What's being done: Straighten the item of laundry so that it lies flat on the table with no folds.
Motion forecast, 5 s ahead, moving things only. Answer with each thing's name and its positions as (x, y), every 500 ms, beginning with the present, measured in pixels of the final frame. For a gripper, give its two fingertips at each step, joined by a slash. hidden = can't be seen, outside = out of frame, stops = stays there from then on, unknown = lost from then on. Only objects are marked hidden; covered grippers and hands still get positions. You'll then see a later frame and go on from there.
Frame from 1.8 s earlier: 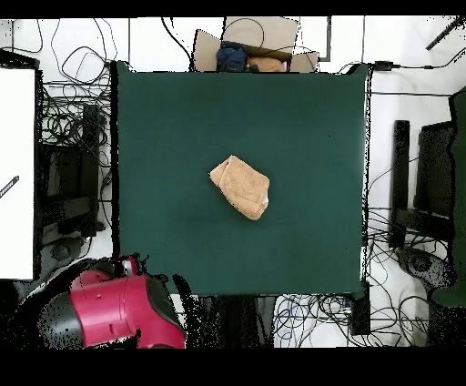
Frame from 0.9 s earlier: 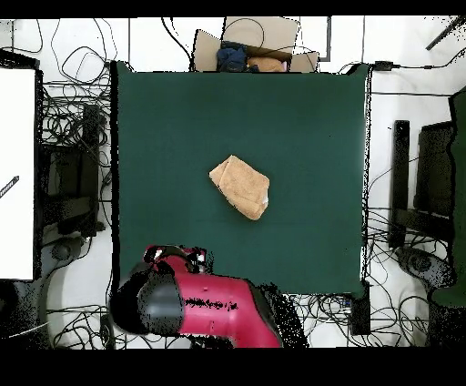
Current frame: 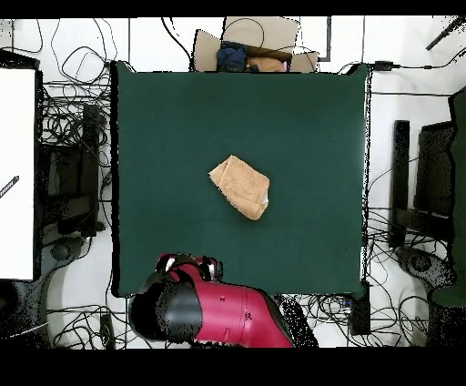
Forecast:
gripper: (186, 252)/(204, 254) (185, 256)/(202, 257) (188, 244)/(205, 244) (185, 240)/(201, 239) (181, 246)/(196, 244) (181, 253)/(195, 251) (181, 259)/(196, 257) (180, 260)/(194, 258) (174, 264)/(188, 261) (155, 277)/(170, 273) (145, 278)/(159, 275)

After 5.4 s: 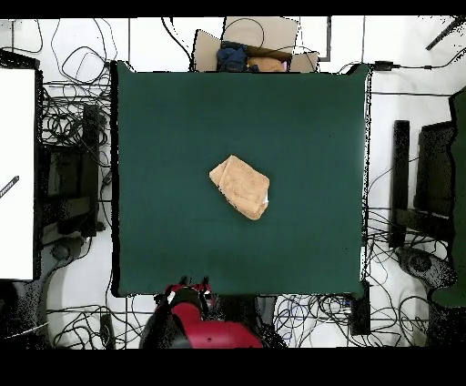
gripper: (179, 275)/(194, 274) (204, 282)/(219, 281) (227, 293)/(242, 291) (240, 300)/(254, 298) (252, 308)/(266, 306) (261, 322)/(274, 319) (254, 319)/(268, 315) (236, 304)/(250, 299) (231, 287)/(244, 283) (231, 266)/(244, 263) (235, 251)/(248, 249)

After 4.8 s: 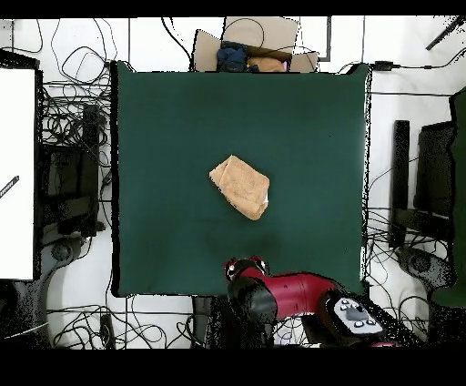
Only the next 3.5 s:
tan towel: (241, 186) (241, 186) (241, 186) (238, 179) (234, 173) stops
gripper: (234, 255)/(248, 252) (237, 238)/(250, 236) (241, 222)/(254, 220) (231, 216)/(244, 215) (215, 209)/(228, 208) (217, 218)/(231, 217) (222, 234)/(236, 234) (221, 245)/(235, 245)

